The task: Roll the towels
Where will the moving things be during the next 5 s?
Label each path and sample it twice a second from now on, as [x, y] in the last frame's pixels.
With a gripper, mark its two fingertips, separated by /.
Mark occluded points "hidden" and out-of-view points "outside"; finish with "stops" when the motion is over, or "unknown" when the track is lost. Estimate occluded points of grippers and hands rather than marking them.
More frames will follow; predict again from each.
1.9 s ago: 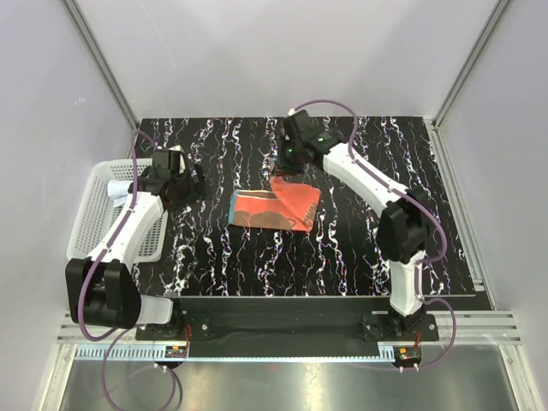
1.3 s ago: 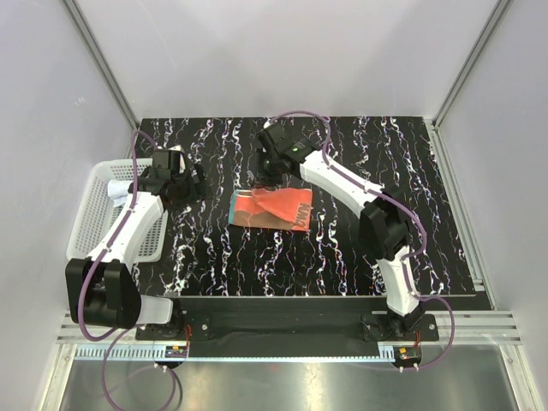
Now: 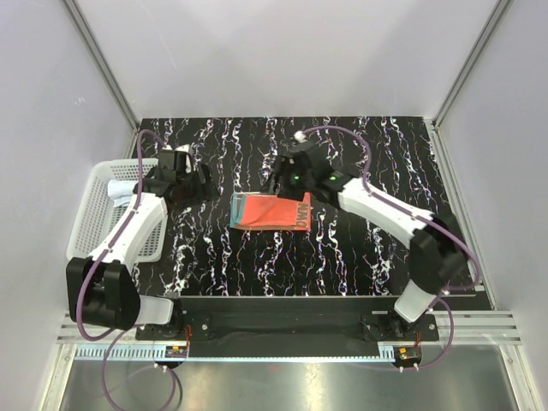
robot's left gripper: [196, 203]/[220, 196] [224, 202]/[247, 198] [237, 206]/[254, 203] [241, 203]/[254, 201] [242, 203]/[253, 201] [243, 202]/[253, 200] [246, 201]/[247, 201] [234, 199]/[236, 199] [217, 194]/[238, 191] [257, 209]/[257, 209] [252, 232]/[252, 232]
robot's right gripper: [263, 192]/[278, 195] [298, 227]/[298, 227] [303, 236]/[303, 236] [298, 217]/[298, 217] [302, 232]/[302, 232] [299, 214]/[299, 214] [300, 225]/[300, 225] [300, 227]/[300, 227] [302, 231]/[302, 231] [305, 218]/[305, 218] [308, 234]/[308, 234]

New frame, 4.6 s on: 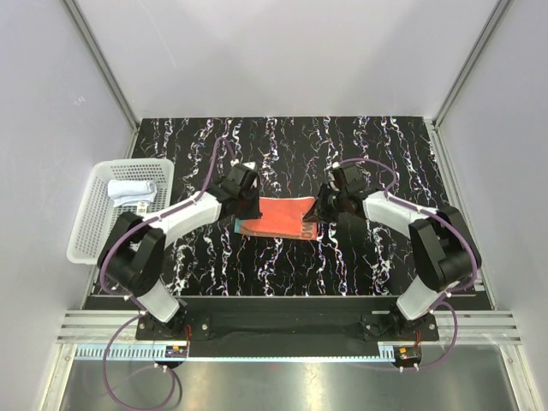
orange patterned towel: [277, 218] [265, 217] [254, 217] [246, 218] [245, 218] [246, 218] [250, 225] [254, 234] [255, 235] stops
robot's left gripper: [260, 215]/[260, 215] [250, 231]/[250, 231] [223, 228]/[241, 222] [250, 214]/[272, 217] [276, 231]/[293, 238] [279, 235]/[285, 237] [281, 248]/[281, 248] [279, 258]/[279, 258] [280, 259]/[280, 259] [274, 263]/[274, 263] [273, 263]/[273, 263]
robot's right gripper: [305, 219]/[305, 219] [308, 234]/[308, 234] [313, 237]/[313, 237] [320, 224]/[328, 228] [334, 223]/[344, 227] [335, 224]/[345, 228] [321, 225]/[334, 232] [291, 238]/[304, 247] [293, 239]/[296, 241] [306, 237]/[309, 238] [318, 226]/[326, 230]

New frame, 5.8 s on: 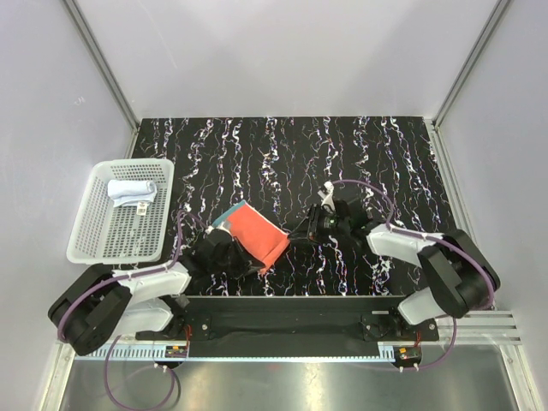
orange patterned towel: [251, 236] [251, 236] [251, 236] [251, 235] [251, 235] [254, 237] [271, 244] [277, 247] [275, 246] [275, 245] [278, 243]
robot's left gripper: [263, 265]/[263, 265] [263, 265]/[264, 265] [258, 264]/[265, 258] [261, 235]/[278, 238] [260, 253]/[275, 258] [270, 260]/[270, 260] [296, 265]/[296, 265] [296, 263]/[296, 263] [294, 262]/[294, 262] [289, 262]/[293, 260] [296, 239]/[311, 244]
robot's right gripper: [288, 237]/[291, 238] [279, 242]/[279, 242] [281, 239]/[282, 240] [283, 239]/[283, 239] [283, 239]/[283, 239] [286, 238]/[287, 239] [310, 209]/[322, 214] [315, 248]/[326, 254] [299, 246]/[307, 251] [298, 248]/[298, 248] [310, 239]/[311, 240]

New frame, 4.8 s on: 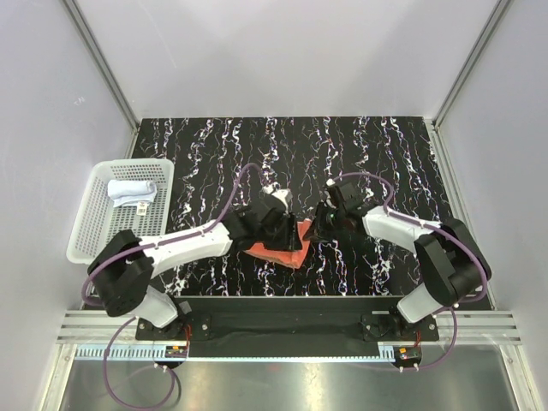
robot's left gripper: [288, 245]/[302, 247] [303, 253]/[317, 262] [305, 259]/[317, 269] [303, 265]/[314, 274] [306, 270]/[307, 271] [299, 262]/[301, 263] [296, 267]/[298, 269] [293, 265]/[295, 265] [294, 263]/[295, 262] stops
robot's right gripper: [305, 239]/[306, 239] [315, 248]/[316, 249] [314, 250]/[315, 250] [312, 251]/[314, 251] [311, 249]/[312, 250] [317, 244]/[322, 246] [327, 226]/[345, 232] [322, 221]/[338, 228] [303, 239]/[314, 248] [297, 243]/[300, 246] [300, 242]/[302, 244]

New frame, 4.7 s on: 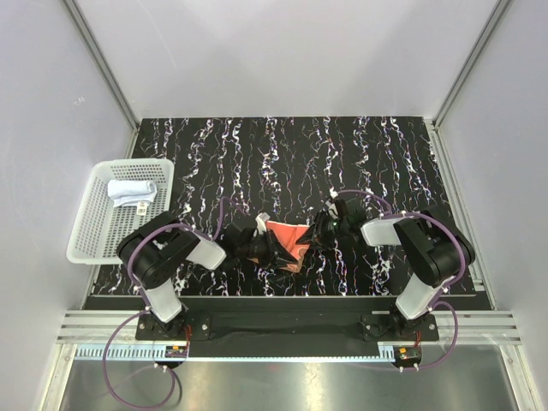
orange patterned towel: [281, 246] [285, 242] [289, 245] [291, 246] [290, 247] [289, 248] [287, 248] [279, 255] [277, 256] [277, 257] [289, 253]
robot's left gripper: [296, 262]/[297, 261] [290, 259]/[295, 256] [283, 255]/[297, 256] [299, 259]/[316, 267] [299, 264]/[316, 272] [304, 264]/[306, 265] [301, 267]/[302, 267] [289, 273]/[290, 273] [288, 269]/[288, 269] [289, 269]/[289, 269] [289, 264]/[294, 263]
robot's right gripper: [297, 243]/[300, 245] [303, 239]/[306, 241] [310, 244]/[313, 244] [310, 245]/[313, 246] [309, 245]/[312, 246] [305, 244]/[308, 245] [303, 241]/[318, 244] [309, 211]/[328, 217] [301, 236]/[315, 244] [288, 249]/[295, 253] [301, 247]/[303, 247]

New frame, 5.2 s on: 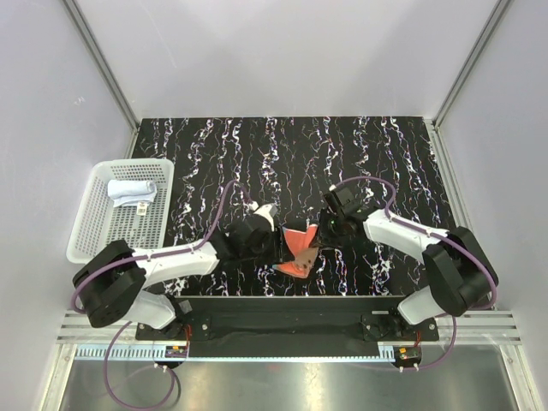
orange patterned towel: [296, 251] [304, 262] [306, 265] [304, 265] [301, 265] [297, 265] [293, 265] [299, 259] [308, 255] [318, 256] [326, 257]
robot's left gripper: [284, 258]/[294, 258] [298, 255]/[314, 262] [306, 268]/[320, 276] [308, 274]/[311, 275] [303, 280]/[306, 280] [294, 277]/[297, 276] [293, 276]/[296, 275] [291, 276]/[300, 273] [289, 253]/[306, 256] [301, 262]/[320, 277] [315, 266]/[332, 285]
robot's right gripper: [312, 247]/[314, 247] [317, 256]/[319, 257] [316, 257]/[318, 257] [307, 256]/[323, 259] [310, 230]/[328, 236] [314, 232]/[332, 241] [301, 249]/[314, 258] [302, 253]/[302, 253] [335, 248]/[336, 248] [339, 254]/[339, 254] [338, 253]/[338, 253]

